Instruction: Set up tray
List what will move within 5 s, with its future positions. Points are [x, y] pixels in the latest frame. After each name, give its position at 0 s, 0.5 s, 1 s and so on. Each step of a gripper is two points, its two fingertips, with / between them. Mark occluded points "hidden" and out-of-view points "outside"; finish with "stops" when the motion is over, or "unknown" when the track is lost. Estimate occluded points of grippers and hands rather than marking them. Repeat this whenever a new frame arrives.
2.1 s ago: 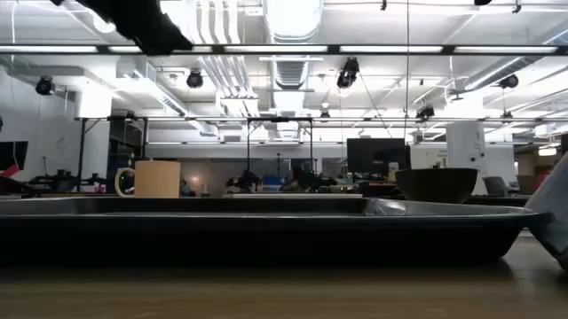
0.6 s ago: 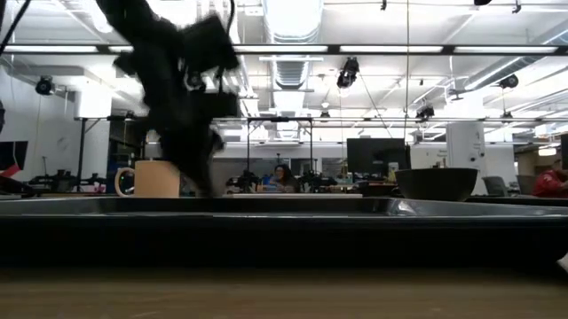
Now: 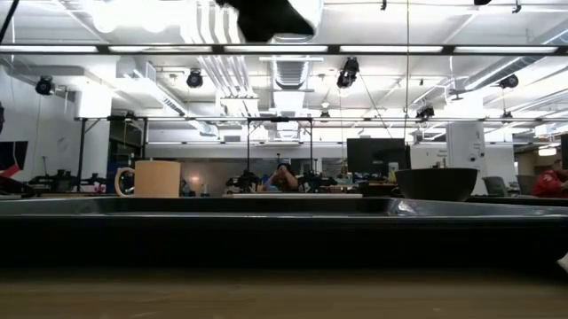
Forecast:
robot's left gripper: [298, 30]/[298, 30] outside outside outside outside [180, 17]/[180, 17] [146, 38]/[146, 38] [135, 57]/[135, 57] [129, 50]/[129, 50] [131, 52]/[131, 52] [136, 73]/[136, 73]

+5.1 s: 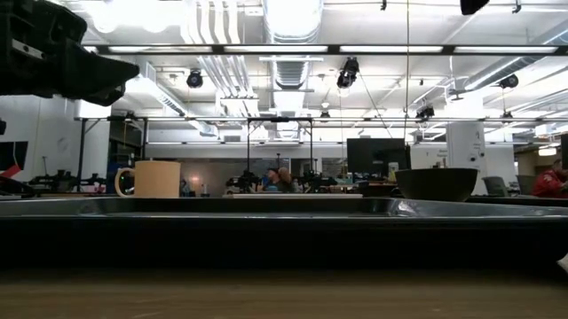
peach mug: [154, 183] [154, 183] [154, 183] [154, 183] [154, 183] [154, 183] [154, 183] [154, 183] [154, 183] [152, 183] [161, 170]
robot's left gripper: [136, 76]/[136, 76] [138, 76]/[138, 76] [151, 79]/[151, 79] [150, 73]/[150, 73] [153, 86]/[159, 88] [145, 112]/[153, 116] [156, 136]/[164, 137] [166, 151]/[174, 154] [155, 159]/[164, 162] [157, 165]/[157, 166] [167, 153]/[167, 153]
robot's right gripper: outside outside [464, 34]/[462, 36] [453, 71]/[451, 72] stops

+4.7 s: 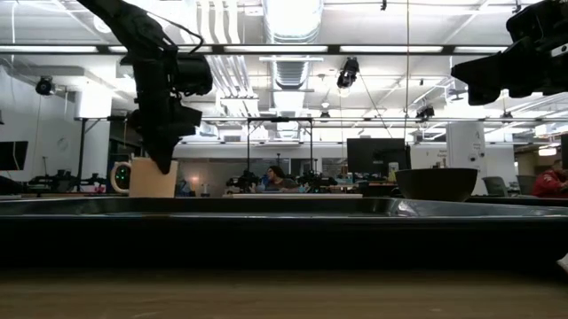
peach mug: [150, 182] [169, 162] [148, 154] [136, 165] [125, 175] [120, 179] stops
robot's left gripper: [158, 164]/[158, 164] [173, 138]/[173, 138] [154, 128]/[154, 128] [128, 152]/[128, 152] [125, 155]/[125, 155] [124, 155]/[124, 155] [124, 155]/[122, 155] [124, 156]/[121, 156] [126, 141]/[123, 140] [177, 84]/[174, 81] [207, 93]/[205, 90]

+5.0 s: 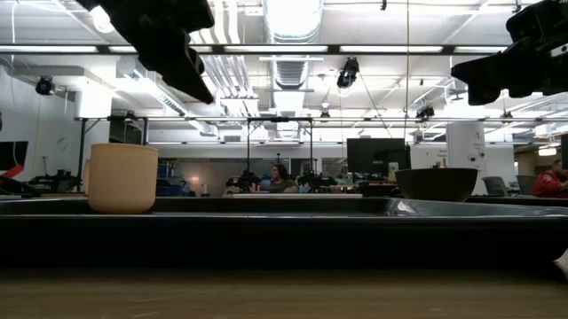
robot's left gripper: [207, 93]/[205, 90] [178, 57]/[174, 53] [142, 36]/[136, 31] [130, 31]/[124, 25] [135, 50]/[129, 45] [136, 68]/[130, 65] [134, 75]/[128, 72] [136, 86]/[130, 83] [137, 81]/[131, 78] [136, 85]/[130, 83] [136, 86]/[130, 84]

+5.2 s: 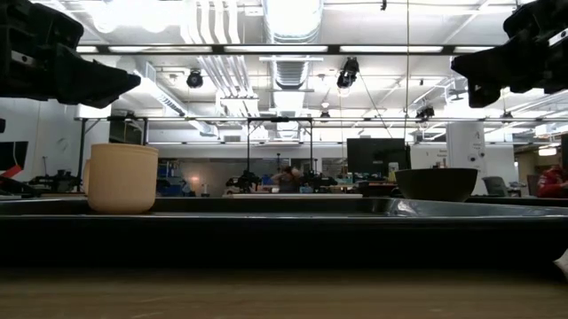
white plate: [297, 199] [297, 199] [297, 199] [297, 199] [297, 199] [297, 199] [297, 199] [297, 199] [297, 199] [298, 199] [312, 197]
robot's right gripper: [452, 64]/[451, 65] [447, 49]/[446, 50] [416, 62]/[415, 63] [372, 95]/[371, 96] [351, 131]/[350, 131] [343, 158]/[338, 156] [346, 178]/[339, 173] [345, 194]/[340, 188] [349, 206]/[344, 198] [347, 211]/[343, 204] [343, 205]/[343, 205]

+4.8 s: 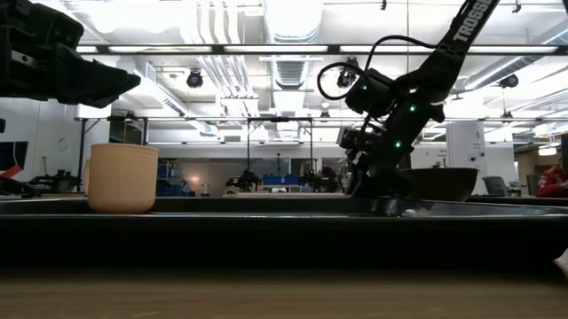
white plate: [300, 198] [330, 194] [314, 184] [304, 167] [280, 160] [257, 154] [221, 109] [144, 136] [116, 182] [104, 189] [102, 194]
robot's right gripper: [346, 208]/[344, 205] [338, 200]/[338, 200] [324, 184]/[324, 184] [325, 165]/[325, 165] [335, 164]/[335, 164] [344, 146]/[344, 146] [337, 119]/[337, 119] [291, 150]/[291, 150] [241, 194]/[241, 194] [227, 198]/[227, 198] [222, 194]/[222, 194]

